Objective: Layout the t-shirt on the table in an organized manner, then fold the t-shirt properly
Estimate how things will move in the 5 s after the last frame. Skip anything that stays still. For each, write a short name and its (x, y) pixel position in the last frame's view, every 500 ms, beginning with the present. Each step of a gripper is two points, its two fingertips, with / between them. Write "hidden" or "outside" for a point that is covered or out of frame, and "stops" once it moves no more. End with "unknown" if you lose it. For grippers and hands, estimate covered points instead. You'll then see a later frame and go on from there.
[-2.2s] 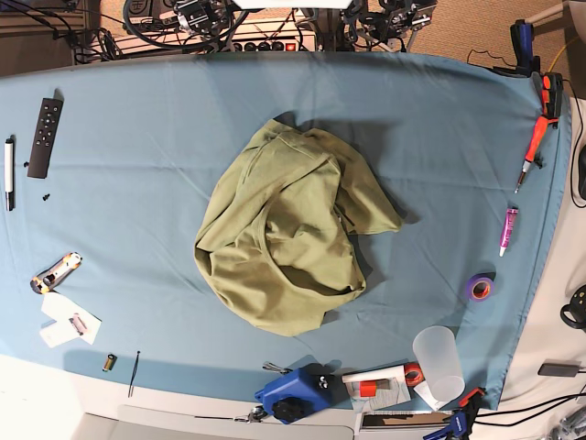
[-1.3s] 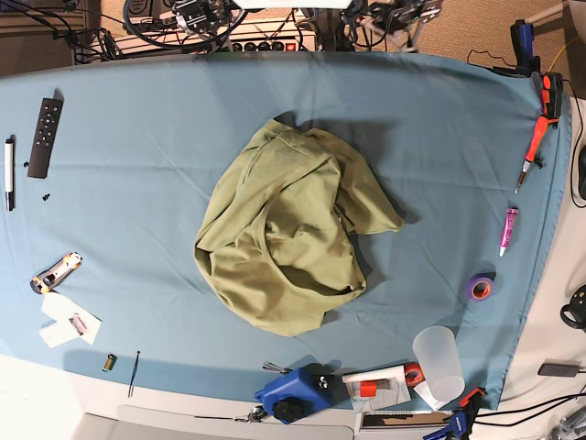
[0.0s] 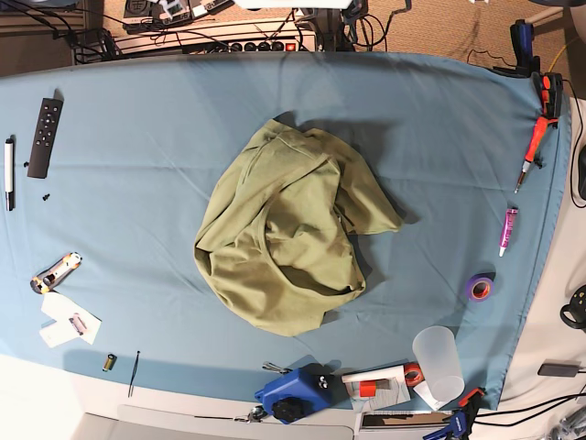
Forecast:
robot's left gripper: outside outside (465, 27)/(464, 27) (472, 75)/(471, 75) (484, 133)/(466, 130) (473, 149)/(447, 141) (473, 149)/(447, 141) (429, 158)/(406, 146) (424, 183)/(399, 173) (438, 181)/(412, 173) (437, 181)/(412, 173)
robot's right gripper: outside outside (142, 35)/(142, 35) (138, 84)/(138, 85) (118, 119)/(118, 119) (110, 146)/(109, 146) (129, 144)/(102, 150) (178, 169)/(154, 181) (249, 153)/(230, 174) (300, 128)/(289, 154) (294, 160)/(285, 177)

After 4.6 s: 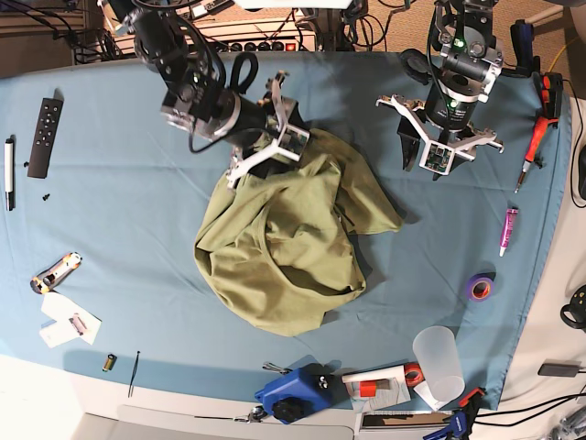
olive green t-shirt: (288, 227) (283, 229) (279, 230) (270, 230) stops
robot's left gripper: (437, 182)/(412, 173) (437, 181)/(412, 173) (437, 181)/(412, 173) (411, 194)/(386, 182) (371, 216)/(345, 188) (317, 249)/(298, 217) (312, 275)/(295, 245) (307, 289)/(288, 262) (301, 273)/(301, 273) (352, 305)/(351, 305) (310, 282)/(291, 269)
robot's right gripper: (299, 135)/(288, 160) (291, 171)/(289, 174) (235, 233)/(232, 234) (142, 218)/(139, 219) (159, 173)/(156, 174) (176, 158)/(174, 159) (176, 158)/(174, 159) (177, 158)/(174, 159) (177, 160)/(174, 162) (165, 209)/(162, 211) (164, 201)/(162, 202)

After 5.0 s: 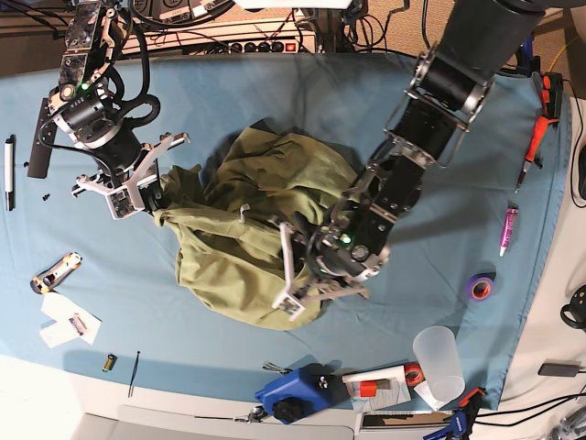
olive green t-shirt: (267, 229) (270, 228) (272, 227) (290, 231) (322, 221) (327, 215) (300, 217) (257, 218) (214, 218) (195, 233) (267, 281)
translucent plastic cup: (439, 363) (439, 363) (439, 363) (439, 363) (439, 363) (439, 363) (439, 363) (439, 363) (439, 363) (439, 363) (457, 363)
robot's left gripper: (310, 282)/(291, 269) (315, 270)/(298, 257) (329, 277)/(327, 275) (396, 317)/(394, 316) (465, 331)/(464, 330) (464, 359)/(463, 358) (336, 372)/(334, 371) (217, 372)/(216, 371) (209, 371)/(207, 369) (250, 412)/(248, 410) outside
robot's right gripper: (164, 201)/(162, 202) (163, 197)/(161, 198) (180, 191)/(177, 192) (271, 144)/(269, 147) (366, 106)/(365, 109) (331, 155)/(329, 158) (209, 185)/(206, 187) (57, 183)/(54, 183) (18, 171)/(16, 171) (60, 186)/(57, 186) (27, 212)/(26, 212)

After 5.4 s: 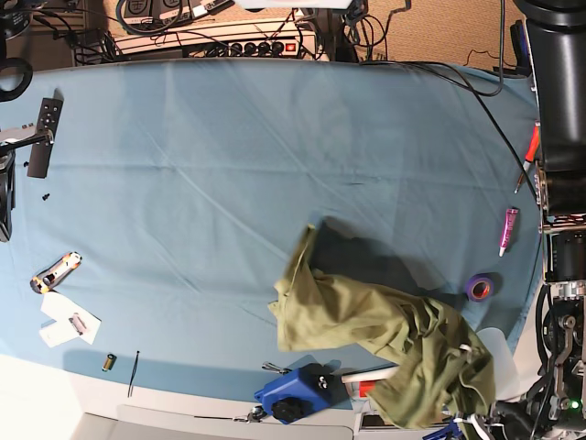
olive green t-shirt: (388, 333) (388, 334) (423, 341) (424, 341) (376, 332) (329, 323) (298, 314) (291, 308) (284, 301) stops
robot's left gripper: outside outside outside outside outside outside outside (193, 437)/(175, 420) (222, 424)/(205, 407) outside/(354, 437) outside/(491, 438)
robot's right gripper: (11, 229)/(10, 230) (49, 229)/(48, 230) (93, 227)/(93, 227) (126, 208)/(123, 208) (125, 194)/(119, 196) (113, 166)/(107, 167) (96, 168)/(90, 169) (96, 169)/(90, 169) (79, 192)/(73, 192) (119, 231)/(114, 232) (170, 252)/(153, 253)

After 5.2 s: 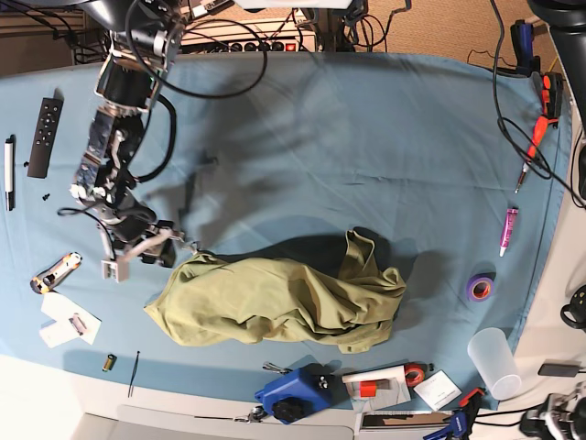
olive green t-shirt: (282, 299) (282, 299) (285, 300) (284, 301) (258, 293) (236, 272) (222, 254) (216, 254) stops
robot's left gripper: (537, 436)/(520, 434) (551, 433)/(535, 432) (548, 434)/(531, 434) (544, 432)/(528, 431) (516, 377)/(501, 375) (516, 379)/(501, 376) (515, 379)/(501, 376) (511, 380)/(496, 377) (495, 365)/(481, 360) (537, 344)/(527, 342) (567, 338)/(558, 334)
robot's right gripper: (178, 256)/(162, 254) (211, 260)/(197, 255) (202, 258)/(201, 258) (186, 308)/(184, 308) (138, 332)/(137, 332) (71, 268)/(69, 268) (106, 293)/(99, 292) (76, 289)/(65, 290) (93, 178)/(77, 179) (131, 175)/(113, 184) (120, 175)/(103, 184)

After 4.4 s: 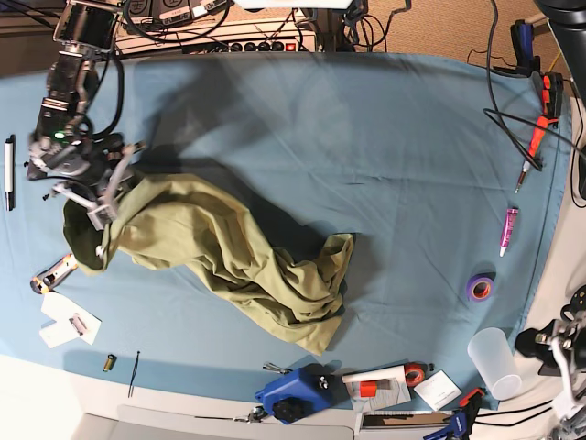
olive green t-shirt: (215, 251) (215, 250) (215, 250) (215, 250) (215, 250) (215, 250) (215, 250) (215, 250) (217, 266) (224, 276) (231, 285)
robot's left gripper: (528, 355)/(517, 353) (567, 341)/(558, 338) (566, 297)/(554, 288) (497, 243)/(483, 237) (439, 252)/(426, 248) (370, 262)/(350, 252) (356, 257)/(333, 248) (342, 261)/(324, 254) (353, 270)/(352, 270) (431, 343)/(429, 342) (469, 335)/(467, 334)
robot's right gripper: (131, 176)/(114, 185) (120, 175)/(103, 184) (120, 175)/(103, 184) (120, 174)/(102, 182) (120, 174)/(102, 182) (120, 174)/(102, 182) (120, 173)/(102, 182) (120, 173)/(103, 182) (108, 221)/(106, 222) (49, 308)/(48, 308) (52, 339)/(51, 338)

